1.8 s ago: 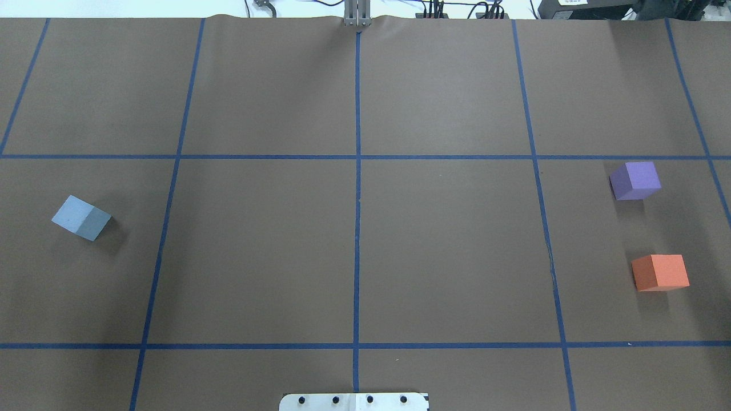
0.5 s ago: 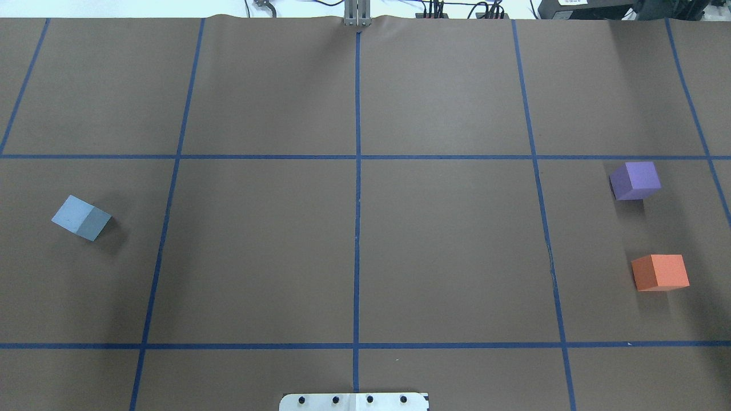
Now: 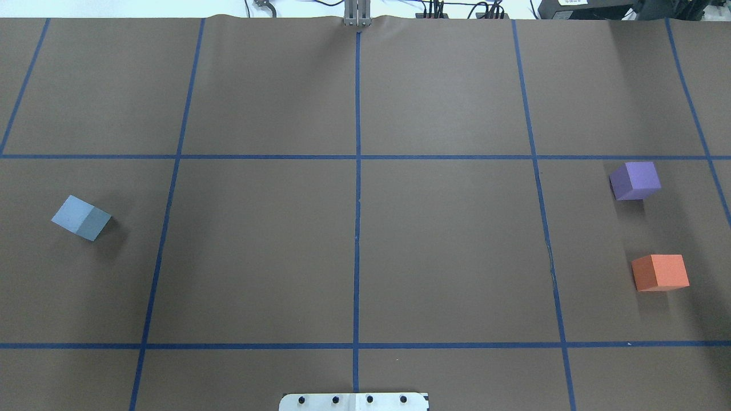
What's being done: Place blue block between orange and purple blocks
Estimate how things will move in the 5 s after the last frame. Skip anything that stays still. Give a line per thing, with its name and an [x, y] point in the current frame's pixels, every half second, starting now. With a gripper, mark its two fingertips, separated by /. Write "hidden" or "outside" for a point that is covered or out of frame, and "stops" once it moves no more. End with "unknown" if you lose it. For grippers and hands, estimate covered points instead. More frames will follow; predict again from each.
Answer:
light blue block: [81, 218] [81, 218] [81, 218] [81, 218] [82, 217] [101, 214] [172, 211] [278, 208] [349, 206] stops
robot's left gripper: outside outside/[27, 181] [46, 187]/[79, 210] [59, 202]/[90, 226] [60, 210]/[91, 232] [85, 219]/[103, 232] [157, 204]/[177, 210] [272, 208]/[296, 210] [340, 212]/[365, 211] [334, 210]/[372, 210] [332, 184]/[378, 185]

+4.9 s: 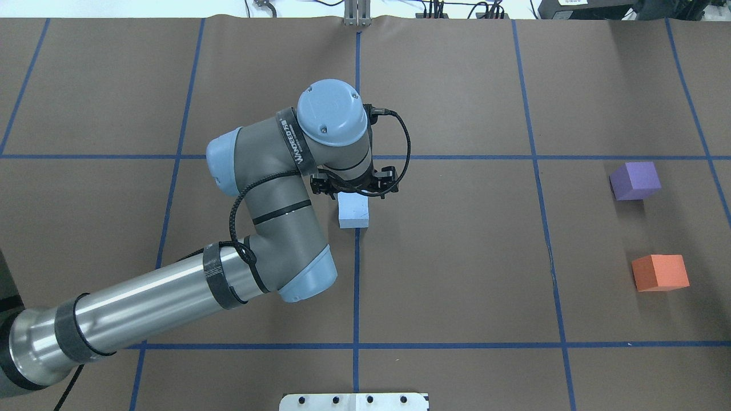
light blue block: [353, 209] [353, 209] [353, 209] [353, 209] [353, 209] [353, 209] [353, 209] [355, 208] [374, 183] [450, 165] [556, 158]
robot's left gripper: [335, 192]/[380, 193] [272, 129]/[319, 135] [164, 79]/[213, 88] [48, 83]/[99, 95] outside outside outside outside outside outside outside
robot's right gripper: outside [668, 110]/[707, 105] [501, 125]/[545, 127] [390, 154]/[439, 154] [335, 181]/[382, 179] [333, 199]/[376, 196] [335, 211]/[376, 207] [341, 211]/[373, 207] [352, 188]/[378, 186] [427, 144]/[454, 141] [530, 141]/[558, 135]

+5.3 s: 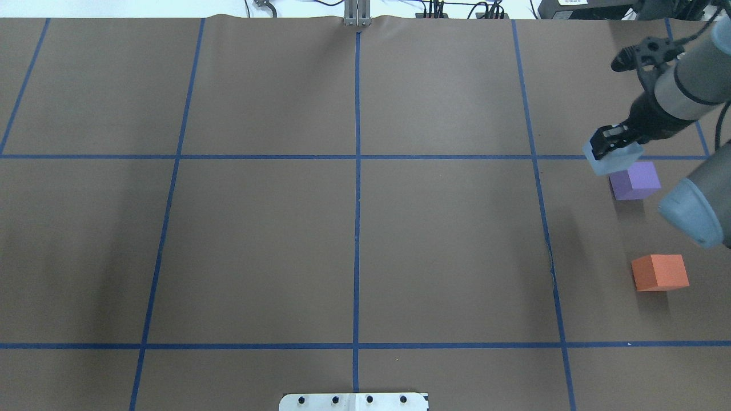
light blue block: [613, 154] [664, 191] [654, 209] [648, 219] [644, 227] stops
robot's right gripper: [591, 157]/[618, 150] [648, 195]/[675, 192] [638, 210]/[664, 209] [631, 225]/[658, 224] [622, 228]/[661, 225] [656, 205]/[699, 201] outside outside stops

